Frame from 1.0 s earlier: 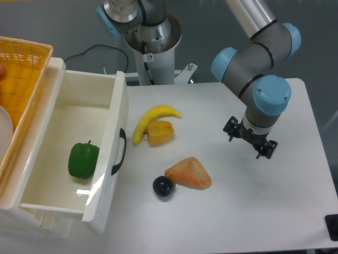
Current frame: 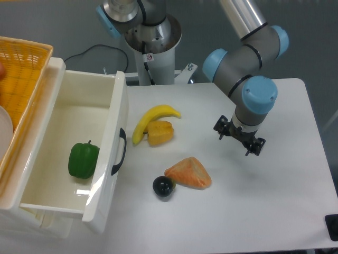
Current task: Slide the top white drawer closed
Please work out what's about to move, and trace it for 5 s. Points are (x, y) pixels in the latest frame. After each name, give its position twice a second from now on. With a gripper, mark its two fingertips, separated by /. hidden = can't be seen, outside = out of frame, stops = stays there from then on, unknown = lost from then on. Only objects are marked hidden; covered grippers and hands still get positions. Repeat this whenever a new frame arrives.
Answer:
white drawer with black handle: (75, 149) (75, 149) (75, 149) (75, 149) (75, 149) (75, 149) (75, 149) (74, 149) (71, 150) (67, 149) (62, 149)
green bell pepper: (83, 160) (83, 160) (83, 160) (83, 160) (83, 160) (83, 160) (83, 160) (82, 160) (79, 160) (76, 160) (70, 159)
gripper: (248, 150)/(225, 136) (235, 156)/(210, 145) (198, 157)/(194, 156) (176, 155)/(176, 155) (159, 156)/(159, 156) (144, 152)/(144, 152) (137, 149)/(137, 149) (130, 147)/(130, 147) (126, 145)/(126, 145) (123, 143)/(122, 142) (117, 142)/(117, 142)

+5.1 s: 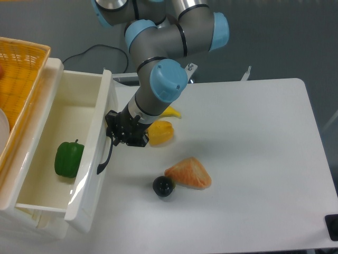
white drawer with black handle: (62, 149) (55, 148) (49, 147) (42, 146) (35, 146) (29, 145) (24, 144) stops
green bell pepper: (70, 159) (62, 158) (55, 157) (48, 156) (41, 155) (36, 155) hidden hidden hidden hidden hidden
gripper: (117, 142)/(117, 142) (109, 141)/(109, 140) (103, 139)/(102, 138) (96, 138)/(95, 137) (90, 137)/(89, 136) (81, 135)/(80, 134) (77, 134)/(75, 133) (88, 139)/(81, 133) (151, 152)/(132, 141) (223, 151)/(193, 141) (274, 149)/(245, 135)

